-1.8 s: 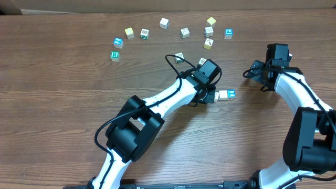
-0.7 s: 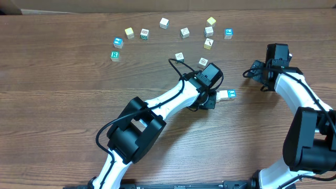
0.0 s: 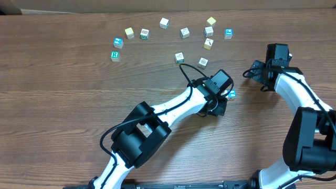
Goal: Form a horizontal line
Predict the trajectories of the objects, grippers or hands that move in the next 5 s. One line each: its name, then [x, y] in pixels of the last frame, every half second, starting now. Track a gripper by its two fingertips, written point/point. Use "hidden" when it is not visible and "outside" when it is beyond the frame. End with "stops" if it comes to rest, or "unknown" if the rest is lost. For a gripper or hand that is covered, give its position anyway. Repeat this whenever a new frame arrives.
robot's left gripper: [218, 110]/[218, 110] [217, 106]/[217, 106] [217, 104]/[217, 104] [217, 102]/[217, 102] [215, 104]/[215, 104] [211, 105]/[211, 105] [204, 102]/[205, 102] [206, 97]/[206, 97] [209, 97]/[209, 97] [210, 98]/[210, 98] [199, 97]/[200, 97]

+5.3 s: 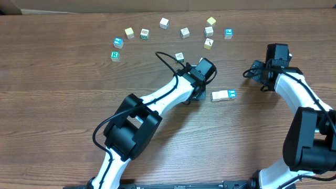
robot's left gripper: [191, 94]/[193, 94] [181, 92]/[196, 91] [168, 89]/[191, 88] [144, 81]/[166, 77] [144, 81]/[166, 77] [144, 81]/[166, 77] [144, 81]/[166, 77] [144, 75]/[166, 71] [157, 30]/[165, 29] [166, 30]/[183, 27] [155, 33]/[175, 30]

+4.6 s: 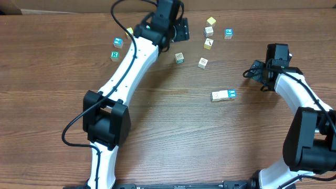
green letter R block: [115, 56] [115, 56] [115, 56] [115, 56] [115, 56] [115, 56] [115, 56] [116, 57] [116, 58] hidden [171, 71]
robot's left gripper: [169, 32]/[186, 29] [150, 32]/[170, 29] [127, 31]/[147, 26] [111, 32]/[131, 25] [94, 45]/[116, 40] [103, 50]/[122, 49] [108, 54]/[124, 53] [112, 54]/[122, 54] [115, 58]/[120, 57] [136, 48]/[141, 48] [191, 69]/[196, 69]

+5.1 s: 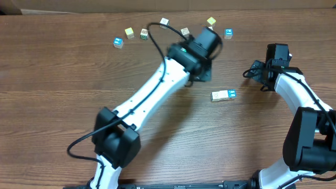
green letter R block: hidden [198, 91] [198, 94] [198, 95] [198, 95] [200, 96] [201, 96] [204, 97] [206, 97] stops
robot's left gripper: [195, 74]/[202, 74] [195, 88]/[201, 88] [195, 92]/[201, 92] [194, 92]/[205, 92] [191, 85]/[200, 84] [188, 85]/[188, 85] [194, 93]/[194, 93] [198, 96]/[199, 96] [199, 98]/[200, 98] [200, 101]/[202, 101] [201, 102]/[202, 102]

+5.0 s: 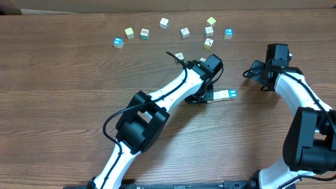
robot's left gripper: [201, 102]/[202, 102] [195, 103]/[196, 103] [183, 95]/[183, 95] [154, 84]/[163, 82] [146, 83]/[159, 80] [145, 83]/[159, 79] [141, 84]/[163, 79] stops

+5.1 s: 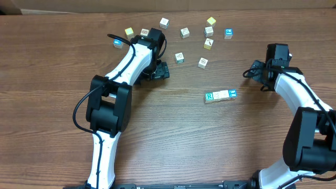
robot's left gripper: [141, 83]/[163, 78] [139, 68]/[163, 62] [128, 47]/[156, 37] [102, 61]/[133, 49] [108, 76]/[136, 64] [108, 105]/[133, 95] [111, 105]/[133, 97] [106, 110]/[127, 105] [94, 115]/[114, 107] [87, 113]/[111, 107] [86, 112]/[113, 109]

